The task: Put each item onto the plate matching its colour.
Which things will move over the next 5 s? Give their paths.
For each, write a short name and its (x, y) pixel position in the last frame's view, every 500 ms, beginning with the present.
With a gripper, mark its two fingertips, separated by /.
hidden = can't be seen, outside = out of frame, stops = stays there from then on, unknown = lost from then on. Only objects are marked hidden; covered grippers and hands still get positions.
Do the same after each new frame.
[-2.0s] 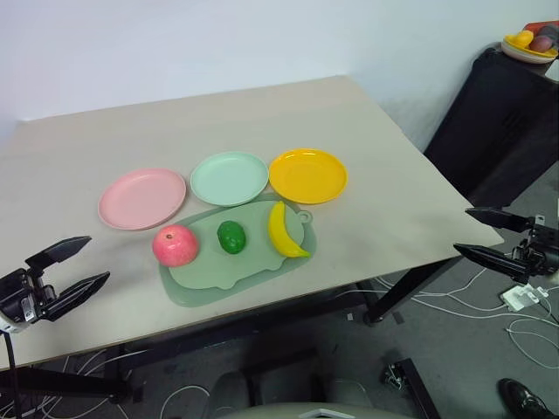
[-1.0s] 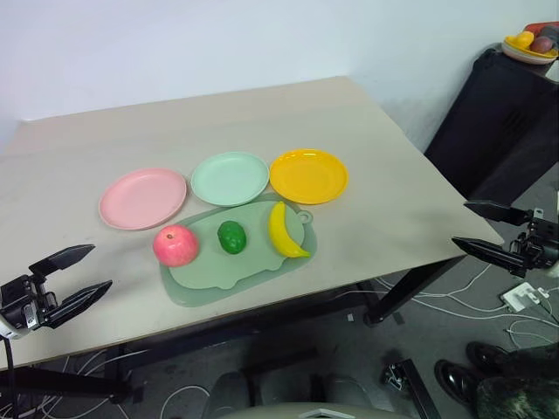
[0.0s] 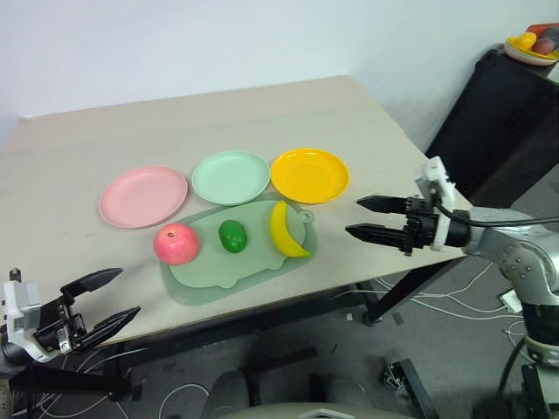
yellow banana: (283, 233) (282, 233) (280, 233) (280, 229) (278, 210) (293, 181) (296, 178) stops
green lime: (231, 237) (230, 237) (229, 237) (226, 237) (225, 237) (223, 238) (222, 238) stops
pink apple: (176, 245) (174, 245) (172, 245) (169, 246) (168, 247) stops
left gripper: (123, 269)/(141, 307) (128, 265)/(147, 301) (134, 262)/(154, 297) (134, 259)/(154, 294) stops
right gripper: (356, 202)/(345, 229) (320, 207)/(303, 229) (285, 215)/(263, 233) (283, 223)/(269, 237) (281, 208)/(268, 222) (293, 182)/(279, 195) (295, 175)/(280, 187) (291, 169)/(271, 186) (262, 179)/(239, 194) (239, 211)/(217, 229) (230, 219)/(210, 238)

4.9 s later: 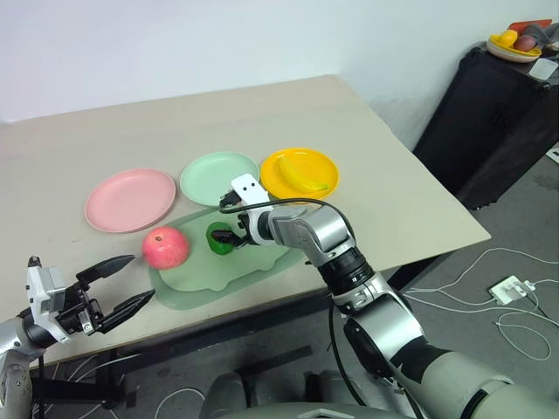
green lime: (220, 238) (211, 243) (214, 240) (214, 236) (194, 178) (213, 165) (225, 174) (213, 166) stops
left gripper: (135, 256)/(155, 290) (134, 258)/(155, 293) (134, 258)/(155, 293) (135, 258)/(155, 293) (135, 258)/(155, 293) (131, 258)/(153, 291) (122, 260)/(148, 291) (119, 260)/(146, 291) (124, 249)/(151, 280) (127, 240)/(154, 267) (134, 235)/(162, 256)
right gripper: (233, 216)/(211, 234) (218, 227)/(204, 253) (215, 227)/(201, 253) (216, 226)/(206, 248) (198, 167)/(186, 192) (218, 156)/(207, 179) (227, 159)/(214, 181) (217, 158)/(197, 181) (242, 190)/(228, 217) (279, 221)/(274, 254) (283, 220)/(278, 252)

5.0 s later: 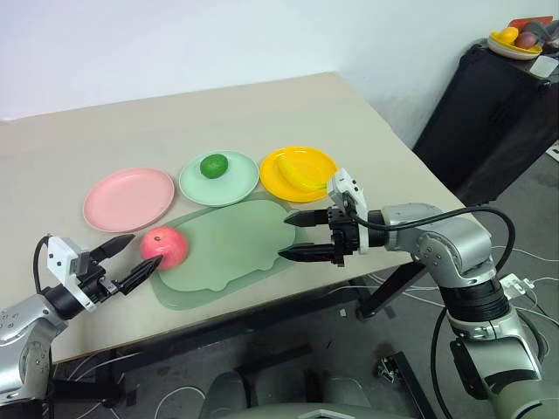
pink apple: (164, 247) (164, 247) (165, 246) (166, 245) (167, 244) (158, 206) (138, 207) (132, 207) (128, 206) (125, 205) (124, 206)
left gripper: (134, 235)/(162, 256) (144, 233)/(171, 251) (146, 234)/(172, 251) (147, 234)/(173, 251) (148, 235)/(174, 251) (137, 199)/(166, 214) (119, 199)/(150, 211) (112, 200)/(144, 213) (107, 201)/(140, 219) (103, 202)/(136, 224) (117, 216)/(145, 246)
right gripper: (283, 220)/(278, 252) (281, 220)/(274, 251) (280, 219)/(272, 250) (279, 219)/(270, 250) (278, 218)/(268, 248) (276, 218)/(267, 247) (277, 217)/(267, 245) (288, 214)/(279, 242) (308, 210)/(299, 237) (327, 205)/(319, 232) (344, 205)/(337, 236)

